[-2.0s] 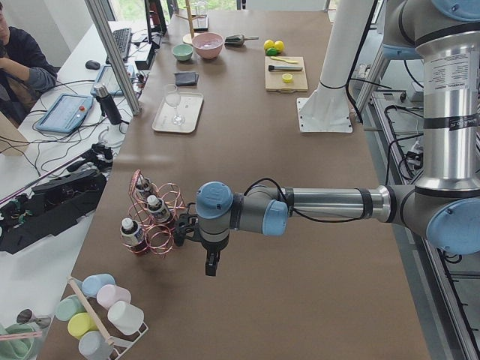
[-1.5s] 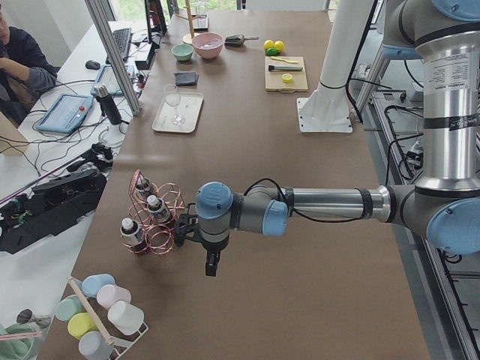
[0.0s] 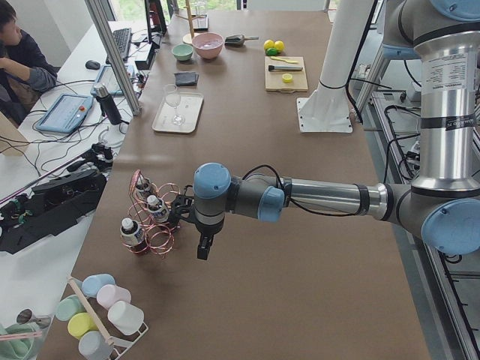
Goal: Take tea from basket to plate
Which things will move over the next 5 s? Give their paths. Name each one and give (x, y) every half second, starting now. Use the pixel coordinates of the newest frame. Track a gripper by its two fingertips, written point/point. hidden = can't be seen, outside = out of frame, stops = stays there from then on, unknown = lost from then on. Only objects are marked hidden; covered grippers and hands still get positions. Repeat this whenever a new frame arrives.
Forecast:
robot's left gripper: (204, 256)/(212, 230) (204, 253)/(212, 227) (196, 242)/(205, 217) (184, 228)/(198, 205) (171, 223)/(194, 206) (154, 213)/(181, 200) (127, 195)/(159, 187) (118, 182)/(148, 180) (114, 178)/(143, 179) (116, 185)/(144, 187) (122, 188)/(150, 190)

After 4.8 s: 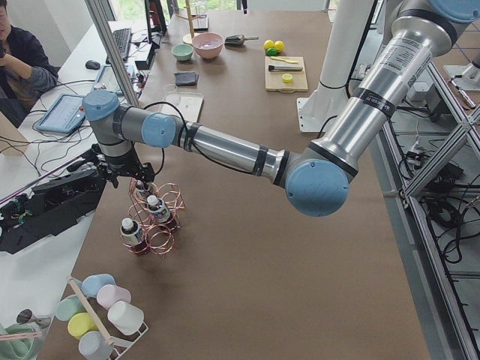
copper wire basket: (156, 218) (156, 218) (156, 218) (156, 218) (156, 218) (157, 218) (160, 211) (160, 196) (182, 158) (203, 129) (223, 103)
tea bottle with white cap: (147, 194) (147, 194) (147, 194) (147, 194) (148, 194) (149, 194) (152, 186) (151, 171) (169, 137) (190, 110) (213, 86)
tea bottle with white cap: (161, 213) (161, 213) (161, 213) (161, 213) (162, 213) (163, 213) (168, 205) (169, 190) (189, 154) (210, 125) (230, 100)
tea bottle with white cap: (134, 236) (134, 236) (134, 236) (134, 236) (135, 236) (136, 236) (139, 228) (138, 212) (162, 174) (186, 143) (209, 115)
robot's left gripper: (120, 187)/(148, 189) (125, 189)/(153, 191) (134, 191)/(161, 193) (132, 188)/(159, 191) (129, 187)/(154, 190) (137, 189)/(146, 190) (135, 180)/(141, 181) (140, 155)/(147, 156) (156, 121)/(163, 121) (184, 90)/(189, 91) (209, 68)/(214, 69)
robot's right gripper: (246, 12)/(244, 5) (245, 12)/(244, 6) (244, 11)/(243, 5) (240, 9)/(238, 3) (239, 13)/(235, 7) (234, 11)/(228, 5) (234, 12)/(227, 6) (229, 14)/(221, 9) (226, 15)/(217, 10) (224, 14)/(214, 11) (224, 21)/(214, 18)

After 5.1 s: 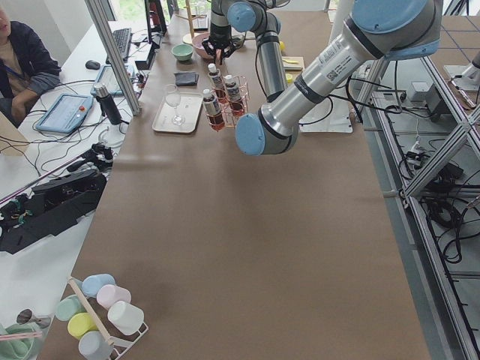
copper wire basket: (227, 98) (237, 97) (247, 95) stops
tea bottle with white cap: (217, 82) (228, 80) (238, 79) (238, 80) (237, 82) (236, 83) (236, 83) (236, 83) (235, 82) (234, 81) (232, 79)
tea bottle with white cap: (234, 95) (246, 93) (256, 91) (255, 92) stops
tea bottle with white cap: (213, 110) (226, 107) (237, 104) (237, 106) stops
robot's left gripper: (214, 65)/(219, 66) (234, 58)/(239, 59) (239, 62)/(243, 62) (238, 65)/(243, 65) stops
robot's right gripper: (224, 25)/(213, 22) (225, 41)/(214, 37) (228, 48)/(217, 43) (232, 52)/(221, 48) (237, 58)/(226, 54) (238, 64)/(227, 59) (237, 68)/(226, 62) (237, 70)/(226, 64) (235, 72)/(225, 65) (231, 70)/(226, 67) (229, 64)/(225, 62)

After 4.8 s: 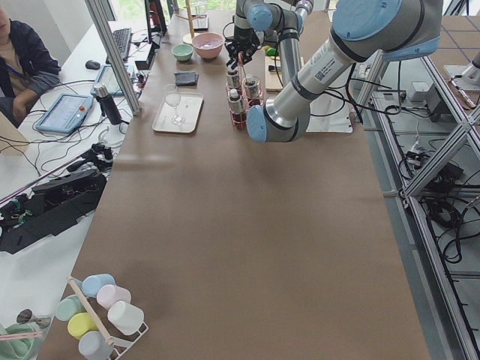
copper wire basket: (245, 98) (244, 98) (244, 98) (244, 98) (245, 98) (238, 97) (231, 97) (216, 103) (191, 129) (184, 163) (177, 191)
tea bottle with white cap: (233, 81) (230, 74) (224, 67) (216, 59) (208, 51) (198, 61) (187, 71) (181, 81) (184, 88) stops
tea bottle with white cap: (252, 93) (251, 93) (251, 93) (252, 93) (252, 93) (245, 92) (239, 91) (225, 98) (200, 125) (191, 158) (187, 186)
tea bottle with white cap: (238, 109) (238, 109) (238, 109) (237, 109) (237, 109) (228, 108) (220, 107) (203, 113) (174, 141) (162, 177) (155, 208)
robot's left gripper: (237, 66)/(241, 67) (237, 67)/(241, 67) (237, 66)/(241, 67) (237, 66)/(241, 67) (237, 66)/(241, 66) (235, 65)/(240, 65) (224, 61)/(229, 62) (204, 64)/(210, 65) (180, 87)/(186, 88) (162, 124)/(169, 126) (152, 160)/(159, 160)
robot's right gripper: (230, 66)/(226, 64) (228, 57)/(224, 54) (221, 42)/(216, 40) (213, 30)/(209, 28) (203, 31)/(199, 28) (189, 40)/(185, 37) (174, 53)/(172, 50) (174, 65)/(172, 62) (177, 70)/(174, 66) (180, 72)/(175, 64) (183, 72)/(176, 63)

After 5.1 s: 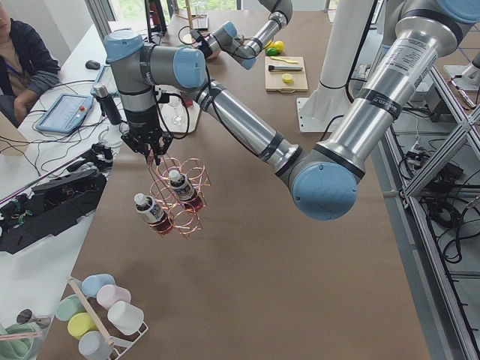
copper wire basket: (175, 196) (170, 216) (165, 229) (161, 233) (160, 234) (163, 232) (165, 231) (166, 230) stops
tea bottle with white cap: (186, 191) (180, 211) (174, 224) (169, 228) (168, 229) (171, 228) (172, 227) (172, 226) stops
tea bottle with white cap: (154, 214) (147, 234) (141, 248) (136, 252) (136, 252) (138, 250) (140, 249) (141, 248) (143, 247) (145, 246) (147, 245)
robot's left gripper: (150, 165)/(158, 166) (146, 193)/(153, 193) (139, 205)/(146, 206) (139, 208)/(146, 209) (141, 208)/(148, 209) (141, 207)/(148, 207) (142, 206)/(149, 207) (141, 204)/(148, 204) (140, 195)/(159, 199) (134, 201)/(164, 204) (145, 222)/(178, 216)
robot's right gripper: (183, 72)/(177, 63) (193, 60)/(186, 51) (216, 50)/(211, 43) (226, 46)/(227, 38) (227, 19)/(227, 10) (237, 2)/outside (245, 2)/outside (245, 5)/outside stops

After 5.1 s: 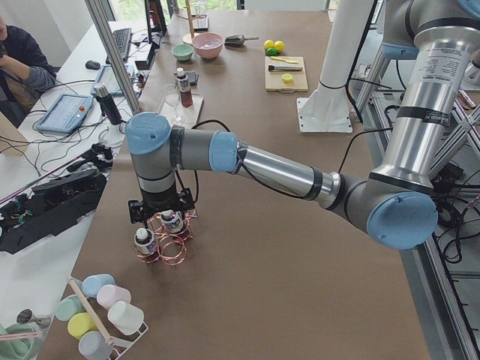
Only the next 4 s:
robot's left gripper: (148, 226)/(181, 218) (181, 254)/(202, 230) (210, 271)/(219, 241) (213, 263)/(218, 235) (218, 265)/(223, 238) (217, 262)/(220, 234) stops

